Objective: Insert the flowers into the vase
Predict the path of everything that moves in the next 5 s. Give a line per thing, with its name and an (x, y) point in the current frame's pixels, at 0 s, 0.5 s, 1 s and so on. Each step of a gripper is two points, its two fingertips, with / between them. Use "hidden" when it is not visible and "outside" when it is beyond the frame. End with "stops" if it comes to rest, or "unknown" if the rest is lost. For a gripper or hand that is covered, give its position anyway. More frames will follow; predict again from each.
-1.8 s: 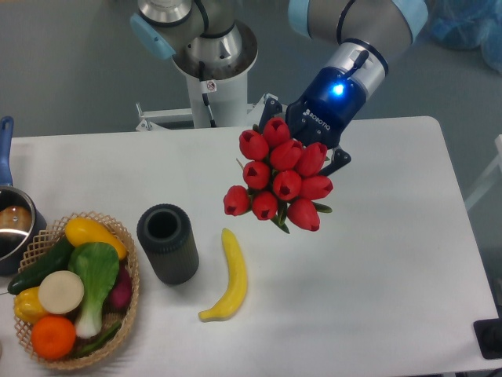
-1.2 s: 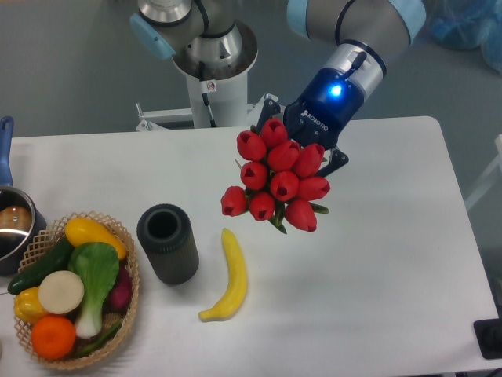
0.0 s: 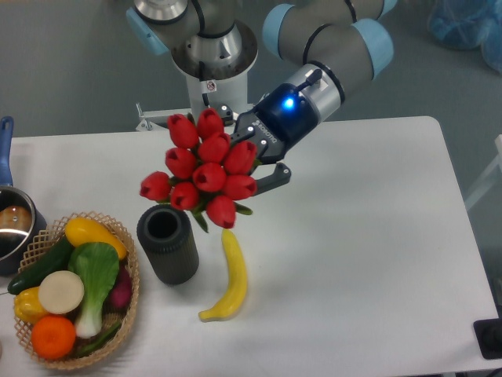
red tulip bouquet: (206, 172) (169, 166) (137, 170) (129, 167) (129, 172) (134, 182) (139, 191) (145, 197) (150, 200) stops
gripper: (216, 202)/(193, 178) (184, 200)/(165, 174) (148, 208)/(132, 183) (138, 204)/(123, 178) (133, 205)/(119, 179) (141, 215)/(127, 190) (144, 220)/(131, 196) (149, 228)/(136, 205) (157, 228)/(144, 206) stops

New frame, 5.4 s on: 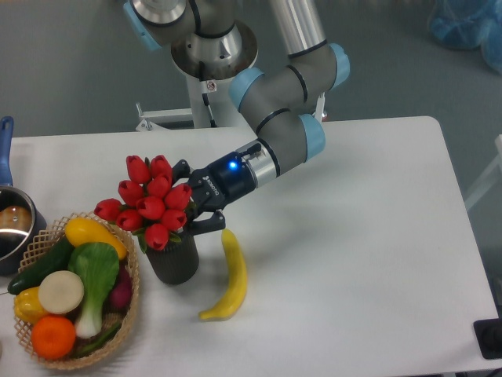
gripper: (159, 233)/(146, 212) (160, 235)/(146, 212) (160, 236)/(146, 213) (163, 238)/(146, 210) (167, 241)/(147, 207) (170, 243)/(146, 204) (169, 243)/(146, 203) (170, 233)/(147, 195) (177, 227)/(156, 191) (215, 215)/(189, 183) (268, 176)/(234, 154)

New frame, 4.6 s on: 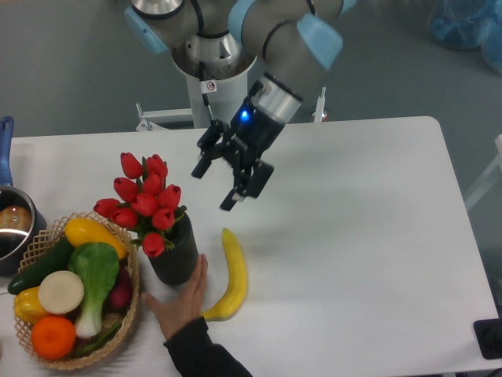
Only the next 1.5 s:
red tulip bouquet: (148, 208) (154, 212) (161, 217) (166, 220)
dark cylindrical vase: (169, 244) (175, 250) (181, 255) (186, 259)
gripper: (222, 212)/(196, 181) (277, 172)/(242, 151) (322, 145)/(296, 121) (330, 141)/(305, 116)

